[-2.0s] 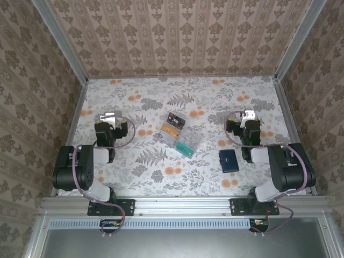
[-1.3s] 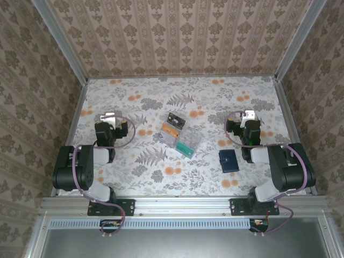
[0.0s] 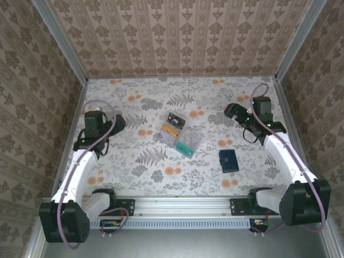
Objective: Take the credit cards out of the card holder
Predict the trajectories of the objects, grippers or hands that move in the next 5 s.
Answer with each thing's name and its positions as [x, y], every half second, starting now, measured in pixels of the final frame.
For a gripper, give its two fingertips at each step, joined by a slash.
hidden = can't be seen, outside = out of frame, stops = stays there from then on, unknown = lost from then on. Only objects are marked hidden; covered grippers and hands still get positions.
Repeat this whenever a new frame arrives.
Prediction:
navy blue card holder: [228, 161] [228, 161] [228, 161] [228, 161] [228, 161] [228, 161] [228, 161] [221, 164] [220, 164] [214, 164] [196, 163]
clear plastic card organizer: [180, 135] [180, 135] [180, 135] [178, 133] [175, 128] [172, 123] stops
robot's left gripper: [102, 129]/[119, 120] [139, 143]/[149, 139] [158, 149]/[163, 148] [161, 145]/[163, 144] [158, 135]/[160, 135] [156, 133]/[159, 131] [149, 134]/[158, 130] [143, 135]/[156, 129] [142, 135]/[155, 129] [141, 137]/[155, 130] [150, 140]/[164, 136]
robot's right gripper: [228, 110]/[243, 120] [197, 128]/[209, 137] [192, 132]/[204, 141] [188, 129]/[200, 138] [182, 118]/[193, 126] [201, 119]/[214, 126] [225, 146]/[239, 153] [203, 150]/[217, 153] [212, 147]/[227, 152] [221, 158]/[232, 163] [191, 152]/[201, 153]

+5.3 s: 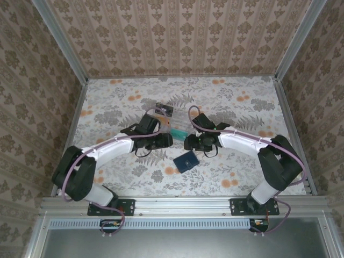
robot's left gripper: [159, 144]/[170, 142] [174, 152]/[182, 152] [176, 157]/[183, 156] [178, 159]/[183, 158] [180, 161]/[184, 159] [179, 161]/[183, 160] [180, 162]/[184, 160] [184, 156]/[185, 156] [184, 154]/[184, 154] [182, 153]/[182, 153] [180, 154]/[181, 154]
robot's right gripper: [187, 147]/[197, 148] [196, 159]/[204, 162] [191, 161]/[197, 163] [189, 157]/[195, 160] [188, 155]/[194, 157] [191, 157]/[200, 160] [189, 162]/[195, 165] [190, 157]/[199, 160] [188, 157]/[198, 158] [197, 157]/[204, 157] [194, 157]/[199, 157]

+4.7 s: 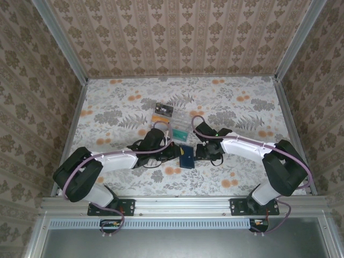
navy blue card holder: [187, 156] [186, 155] [184, 154] [183, 153] [176, 155] [176, 156] [180, 155] [183, 155] [184, 155] stops
robot's left gripper: [181, 153]/[182, 153] [180, 155]/[181, 154] [173, 154]/[182, 151] [153, 146]/[169, 140] [149, 148]/[165, 142] [148, 147]/[164, 141] [166, 150]/[174, 147] [171, 149]/[179, 147] [170, 151]/[178, 149] [170, 151]/[179, 149] [174, 152]/[181, 150]
robot's right gripper: [200, 157]/[206, 157] [193, 157]/[198, 158] [197, 155]/[197, 155] [188, 147]/[188, 147] [183, 148]/[183, 148] [184, 147]/[185, 147] [200, 148]/[201, 148] [203, 150]/[204, 150] [204, 152]/[205, 152] stops

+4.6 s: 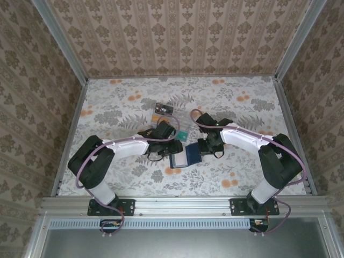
navy blue card holder: [185, 155] [186, 156] [184, 157] [178, 158] stops
robot's left gripper: [172, 152]/[180, 150] [174, 151]/[181, 149] [179, 149]/[183, 148] [180, 150]/[185, 149] [180, 150]/[188, 148] [185, 148]/[192, 145] [183, 146]/[186, 144] [176, 150]/[178, 149] [170, 152]/[172, 151] stops
robot's right gripper: [204, 153]/[205, 153] [204, 153]/[205, 153] [198, 156]/[198, 156] [199, 151]/[206, 151] [199, 143]/[210, 144] [196, 142]/[205, 143] [190, 153]/[194, 153] [187, 149]/[192, 149] [182, 155]/[186, 155] [190, 157]/[194, 157] [190, 158]/[193, 158]

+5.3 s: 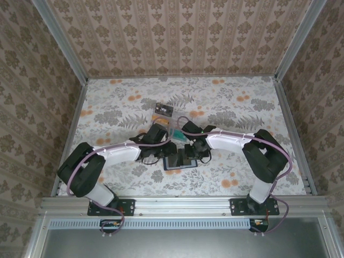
black credit card: [186, 157] [186, 157] [185, 157] [185, 157] [180, 149] [173, 139] [168, 127] [167, 114] [165, 109] [167, 110] [165, 107]
robot's left gripper: [172, 152]/[175, 151] [176, 154]/[180, 153] [179, 153]/[182, 152] [180, 154]/[182, 152] [179, 152]/[179, 152] [165, 144]/[165, 144] [163, 122]/[163, 122] [161, 110]/[161, 110] [158, 107]/[158, 107] [136, 130]/[147, 119] [125, 139]/[140, 128]
robot's right gripper: [190, 158]/[193, 158] [190, 158]/[193, 158] [190, 158]/[193, 158] [190, 158]/[193, 158] [190, 158]/[193, 158] [186, 151]/[194, 152] [177, 127]/[186, 133] [171, 111]/[175, 117] [170, 110]/[170, 112] [173, 115]/[174, 115] [170, 108]/[170, 108]

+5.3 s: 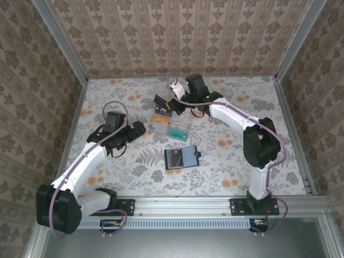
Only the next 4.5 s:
black credit card: [162, 103] [162, 105] [163, 108] stops
robot's left gripper: [126, 140]/[141, 130] [126, 142]/[141, 132] [126, 141]/[141, 132] [126, 141]/[141, 132] [130, 144]/[146, 135] [150, 153]/[161, 150] [163, 155]/[168, 153] [168, 154]/[170, 153] stops
robot's right gripper: [167, 104]/[167, 104] [167, 105]/[167, 105] [168, 108]/[168, 107] [168, 109]/[170, 105] [177, 109]/[187, 104] [180, 151]/[189, 152] [181, 157]/[185, 158] [181, 157]/[184, 158] stops

